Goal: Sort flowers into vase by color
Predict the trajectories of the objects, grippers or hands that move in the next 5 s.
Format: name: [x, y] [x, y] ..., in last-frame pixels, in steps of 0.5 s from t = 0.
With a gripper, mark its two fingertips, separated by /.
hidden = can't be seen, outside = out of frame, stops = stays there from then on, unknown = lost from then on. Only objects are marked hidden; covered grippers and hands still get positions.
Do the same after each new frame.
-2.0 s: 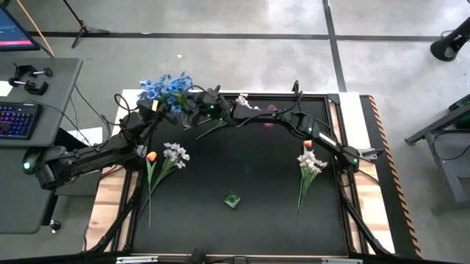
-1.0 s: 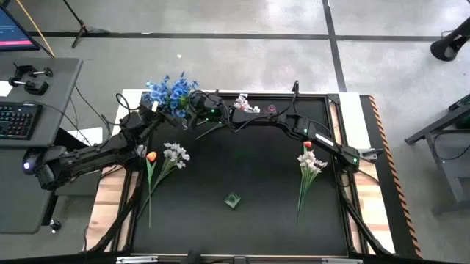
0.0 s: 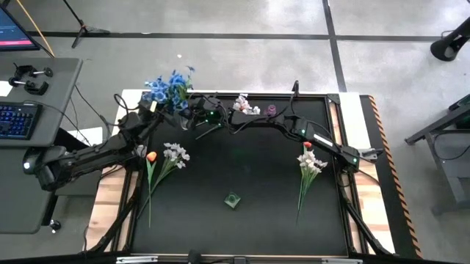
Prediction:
left gripper: [181, 111]/[180, 113] [181, 112]/[181, 120] [181, 116]/[180, 124] [180, 120]/[178, 129] [180, 123]/[178, 132] [180, 123]/[178, 133] [180, 123]/[178, 133] [180, 123]/[178, 133] [181, 125]/[179, 134] [184, 131]/[182, 139] [188, 140]/[185, 148]
right gripper: [183, 117]/[187, 125] [183, 117]/[187, 125] [183, 117]/[187, 125] [183, 117]/[187, 125] [183, 117]/[188, 126] [185, 116]/[191, 127] [194, 117]/[201, 127] [211, 119]/[218, 127] [222, 126]/[229, 133] [230, 140]/[237, 146] [238, 164]/[243, 168]

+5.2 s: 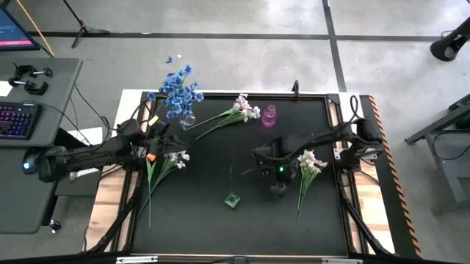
cream-white flower bunch: [308, 177] [308, 177] [308, 177] [308, 177] [308, 177] [308, 177] [308, 178] [309, 177] [299, 165] [279, 125] [274, 87]
left gripper: [189, 144]/[187, 151] [198, 148]/[196, 155] [212, 148]/[210, 155] [221, 152]/[220, 160] [222, 152]/[221, 159] [221, 152]/[221, 159] [221, 152]/[221, 159] [221, 152]/[220, 159] [221, 152]/[221, 159] stops
right gripper: [241, 173]/[246, 177] [267, 187]/[270, 193] [285, 197]/[285, 203] [281, 194]/[283, 198] [280, 194]/[283, 197] [278, 194]/[281, 197] [277, 195]/[279, 197] [276, 195]/[278, 197] [275, 194]/[277, 196] [270, 161]/[271, 163] [270, 114]/[270, 116]

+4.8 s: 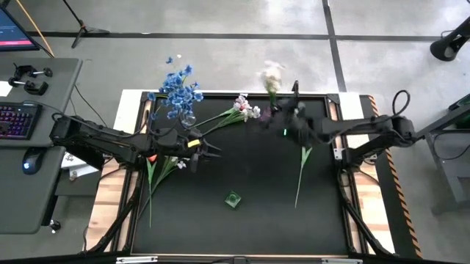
cream-white flower bunch: [272, 88] [276, 85] [279, 83] [283, 80] [281, 90] [284, 94] stops
left gripper: [222, 150]/[222, 156] [222, 148]/[222, 154] [222, 146]/[222, 152] [222, 144]/[222, 150] [222, 144]/[222, 150] [222, 144]/[222, 150] [228, 139]/[228, 147] [234, 134]/[234, 143] [234, 131]/[234, 139] [229, 130]/[230, 136] [224, 129]/[226, 133]
right gripper: [269, 116]/[269, 118] [271, 111]/[271, 113] [273, 107]/[273, 109] [275, 102]/[275, 104] [270, 106]/[271, 108] [268, 105]/[270, 113] [270, 124]/[273, 132] [273, 147]/[277, 155] [274, 158]/[277, 165] [272, 159]/[276, 166] [270, 160]/[274, 167]

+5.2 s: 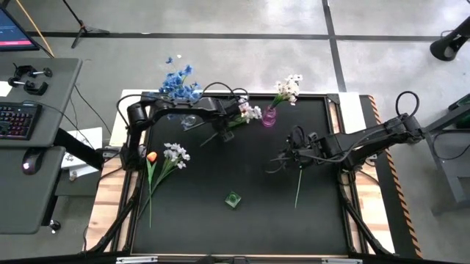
white flower bunch: [236, 119] [241, 119] [244, 120] [247, 120] [251, 122] [257, 126] [261, 114] [266, 102] [260, 92] [251, 84] [260, 82]
left gripper: [222, 129]/[224, 131] [219, 124]/[220, 126] [226, 129]/[226, 131] [236, 136]/[236, 139] [242, 140]/[241, 144] [242, 139]/[241, 147] [228, 136]/[227, 143] [214, 133]/[213, 139] [208, 132]/[208, 138] stops
right gripper: [269, 161]/[273, 168] [267, 161]/[271, 168] [258, 154]/[261, 162] [248, 146]/[250, 154] [242, 142]/[244, 148] [245, 144]/[245, 147] [252, 135]/[253, 137] [260, 126]/[261, 127] [260, 115]/[262, 116] [257, 105]/[259, 107] [263, 103]/[264, 105]

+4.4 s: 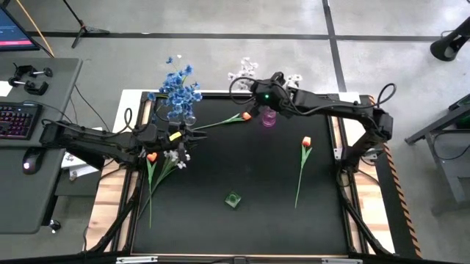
white flower bunch: [250, 84] [258, 82] [266, 80] [266, 81] [261, 84] [261, 85] stops
right gripper: [256, 106]/[258, 107] [261, 104]/[263, 105] [267, 102]/[268, 103] [267, 101]/[272, 104] [264, 100]/[270, 106] [261, 92]/[267, 100] [270, 71]/[274, 77] [265, 63]/[270, 68] [257, 68]/[263, 72] [259, 81]/[265, 85] [266, 91]/[272, 94]

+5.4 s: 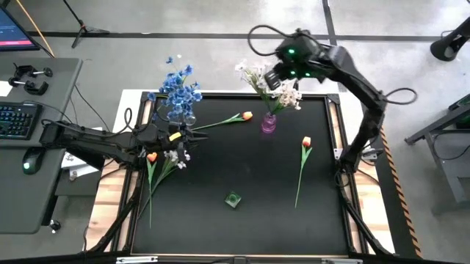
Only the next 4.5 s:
right gripper: [274, 87]/[280, 89] [271, 105]/[277, 108] [257, 129]/[263, 131] [256, 120]/[264, 122] [260, 110]/[267, 112] [263, 106]/[268, 108] [265, 105]/[268, 106] [265, 106]/[268, 108] [264, 109]/[267, 110] [262, 114]/[266, 115]

